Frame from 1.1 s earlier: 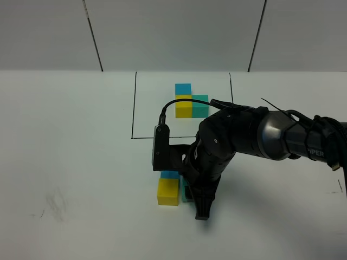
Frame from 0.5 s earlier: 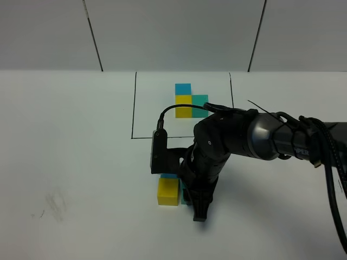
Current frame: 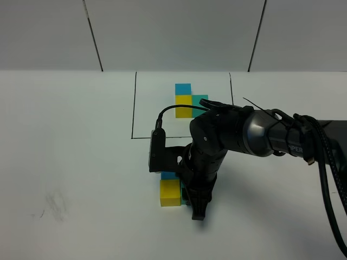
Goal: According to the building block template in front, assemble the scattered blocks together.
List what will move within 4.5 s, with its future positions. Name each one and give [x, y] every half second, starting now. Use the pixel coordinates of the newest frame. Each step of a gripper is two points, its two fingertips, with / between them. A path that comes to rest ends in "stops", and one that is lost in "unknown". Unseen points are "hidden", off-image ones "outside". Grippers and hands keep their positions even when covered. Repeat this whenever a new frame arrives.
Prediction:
black robot gripper: [188, 199]/[189, 183] [188, 199]/[189, 183] [189, 206]/[190, 179] [238, 189]/[233, 158] [318, 153]/[305, 129] outside outside outside outside outside

